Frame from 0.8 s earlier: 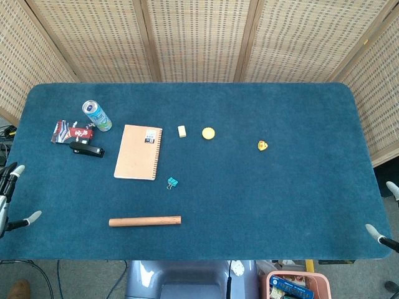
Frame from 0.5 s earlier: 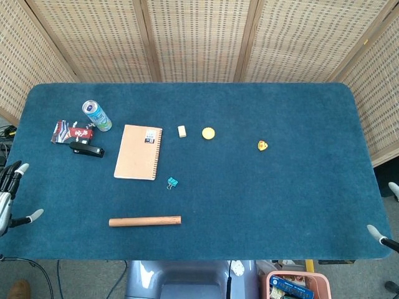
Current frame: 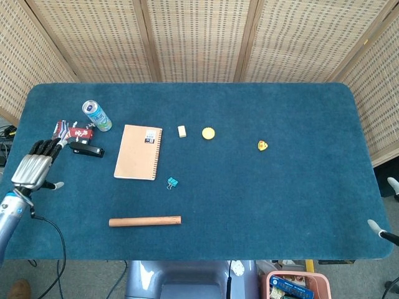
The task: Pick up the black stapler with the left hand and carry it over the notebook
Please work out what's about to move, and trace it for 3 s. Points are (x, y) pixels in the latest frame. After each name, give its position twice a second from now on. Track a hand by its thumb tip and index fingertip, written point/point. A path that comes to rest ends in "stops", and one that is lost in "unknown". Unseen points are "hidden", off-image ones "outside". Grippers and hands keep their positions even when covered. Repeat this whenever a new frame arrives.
black stapler: (87, 149) (87, 149) (87, 149) (88, 147) (108, 153) (124, 156) (128, 154)
left robot hand: (62, 184)/(66, 140) (82, 163)/(84, 134) (92, 158)/(94, 139) (95, 154)/(96, 139) (112, 161)/(118, 145) (126, 164)/(139, 149) (128, 162)/(143, 148)
right robot hand: (369, 221)/(389, 179) (371, 218)/(390, 177) (372, 217)/(391, 176) (371, 218)/(391, 176) (374, 218)/(395, 177) (377, 219)/(398, 178) (378, 220)/(398, 179)

